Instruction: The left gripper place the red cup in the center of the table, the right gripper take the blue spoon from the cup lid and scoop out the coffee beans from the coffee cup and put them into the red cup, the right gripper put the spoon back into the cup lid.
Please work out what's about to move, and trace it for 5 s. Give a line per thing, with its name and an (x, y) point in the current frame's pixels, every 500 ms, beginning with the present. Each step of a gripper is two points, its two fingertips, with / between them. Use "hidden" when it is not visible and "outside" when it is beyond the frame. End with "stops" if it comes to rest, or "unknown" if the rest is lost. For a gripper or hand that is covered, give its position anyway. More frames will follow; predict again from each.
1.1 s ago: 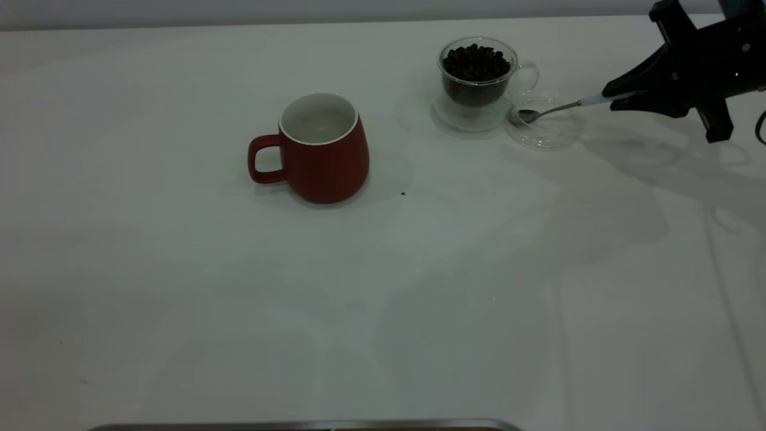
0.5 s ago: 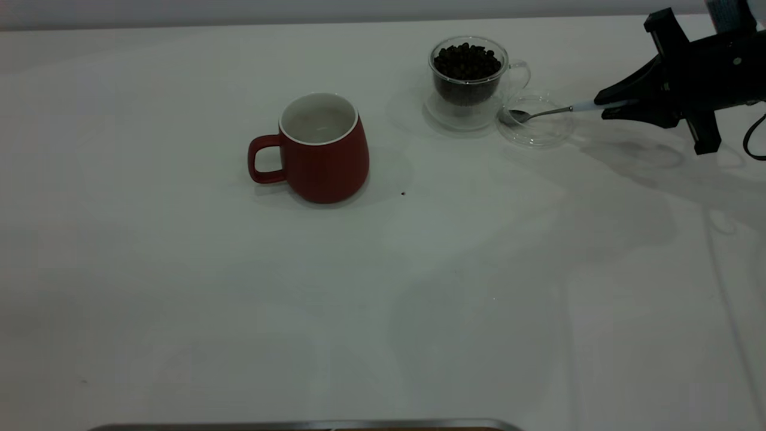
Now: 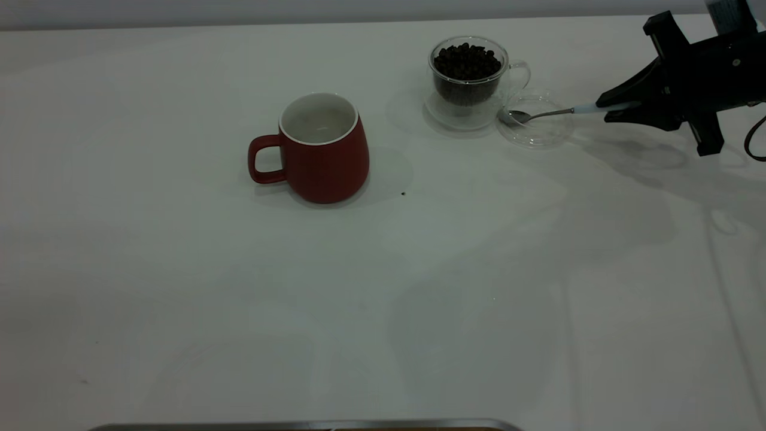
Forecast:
robot's right gripper: (665, 102)/(670, 111) (671, 113)/(681, 129) (668, 109)/(682, 132) (670, 103)/(689, 130) outside outside outside outside outside outside outside

